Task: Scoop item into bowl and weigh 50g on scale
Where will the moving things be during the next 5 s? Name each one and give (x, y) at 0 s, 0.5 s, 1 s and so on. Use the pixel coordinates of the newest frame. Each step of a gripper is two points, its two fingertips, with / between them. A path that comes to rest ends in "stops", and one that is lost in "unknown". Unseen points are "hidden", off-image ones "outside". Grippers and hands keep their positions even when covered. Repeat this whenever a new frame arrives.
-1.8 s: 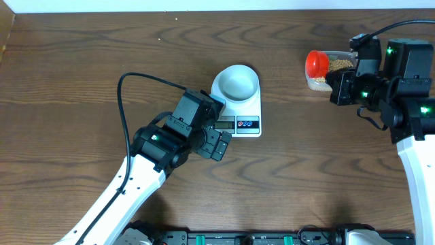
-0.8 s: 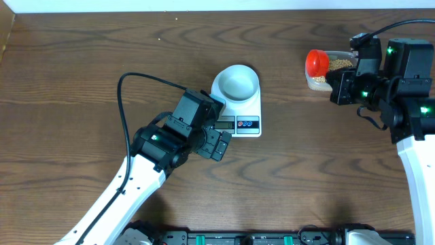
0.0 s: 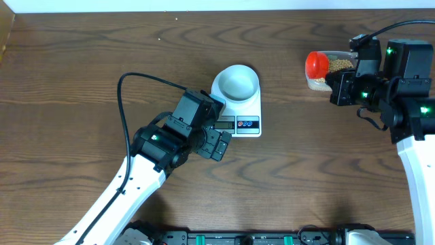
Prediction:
red measuring scoop: (320, 67) (320, 64) (321, 62) (322, 59) (323, 57) (323, 56) (323, 59) (323, 61) (322, 63) (322, 66) (322, 68)
robot's right gripper: (327, 77)/(327, 77) (327, 75)/(327, 75) (328, 72)/(328, 72) (328, 72)/(328, 72) (329, 68)/(329, 68) (331, 68)/(331, 68) (330, 72)/(330, 72) (330, 72)/(330, 72) (330, 75)/(330, 75) stops

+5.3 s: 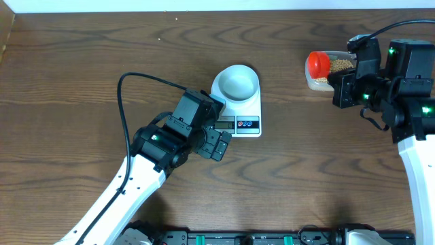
red measuring scoop: (322, 67) (326, 61) (332, 49) (335, 49) (341, 54) (342, 60) (344, 66) (344, 69) (341, 71) (338, 71) (337, 71)
robot's right gripper: (329, 76)/(329, 76) (334, 70)/(334, 70) (338, 56)/(338, 56) (340, 56)/(340, 56) (345, 60)/(345, 60) (341, 64)/(341, 64) (349, 67)/(349, 67) (344, 72)/(344, 72) (343, 76)/(343, 76) (336, 79)/(336, 79) (345, 79)/(345, 79)

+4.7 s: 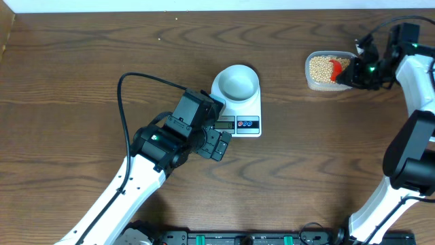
red measuring scoop: (337, 71) (337, 71) (337, 71) (336, 71) (347, 68) (353, 67) (353, 67) (353, 67) (352, 67) (352, 67) (355, 63)
robot's right gripper: (338, 79)/(338, 79) (343, 80)/(343, 80) (336, 82)/(336, 82) (346, 81)/(346, 81) (361, 80)/(361, 80) (365, 79)/(365, 79) (365, 79)/(365, 79) (365, 79)/(365, 79) (364, 80)/(364, 80) (365, 80)/(365, 80) (370, 77)/(370, 77)

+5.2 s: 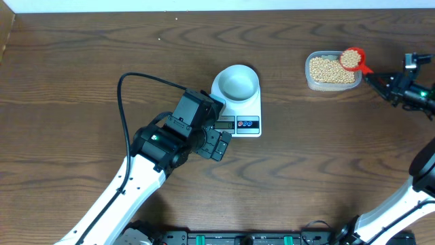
red measuring scoop: (355, 61) (319, 61) (287, 65) (265, 71) (249, 79) (246, 80) (247, 79) (248, 76) stops
robot's right gripper: (365, 75)/(365, 75) (331, 74)/(331, 74) (299, 77)/(299, 77) (276, 79)/(276, 79) (264, 87)/(264, 87) (256, 86)/(256, 86) (258, 82)/(258, 82) stops

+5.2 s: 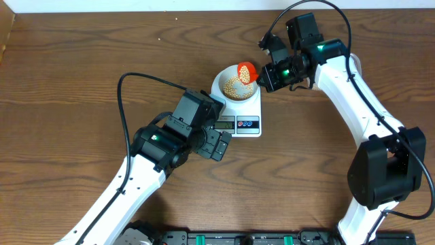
red measuring scoop: (249, 74) (249, 74) (249, 74) (249, 72) (249, 67) (247, 66) (245, 67) (259, 54) (287, 56) (309, 57) (322, 56)
robot's right gripper: (258, 81)/(258, 81) (258, 81)/(258, 81) (258, 81)/(258, 81) (259, 81)/(259, 81) (259, 78)/(259, 78) (259, 77)/(259, 77) (257, 75)/(257, 75) (270, 65)/(270, 65) (300, 66)/(300, 66) (319, 68)/(319, 68) (334, 65)/(334, 65)

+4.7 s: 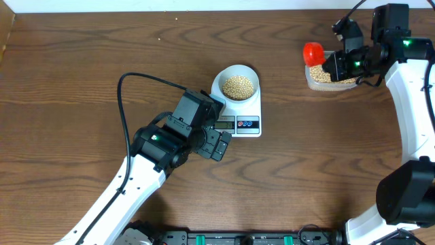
red measuring scoop: (317, 56) (326, 56) (336, 56) (338, 65) (340, 65) (335, 69) (333, 71) (333, 69) (338, 66) (337, 60) (314, 58)
robot's right gripper: (325, 66)/(325, 66) (337, 66)/(337, 66) (340, 67)/(340, 67) (344, 74)/(344, 74) (344, 74)/(344, 74) (338, 80)/(338, 80) (335, 80)/(335, 80) (340, 79)/(340, 79) (351, 75)/(351, 75) (351, 72)/(351, 72) (328, 67)/(328, 67)

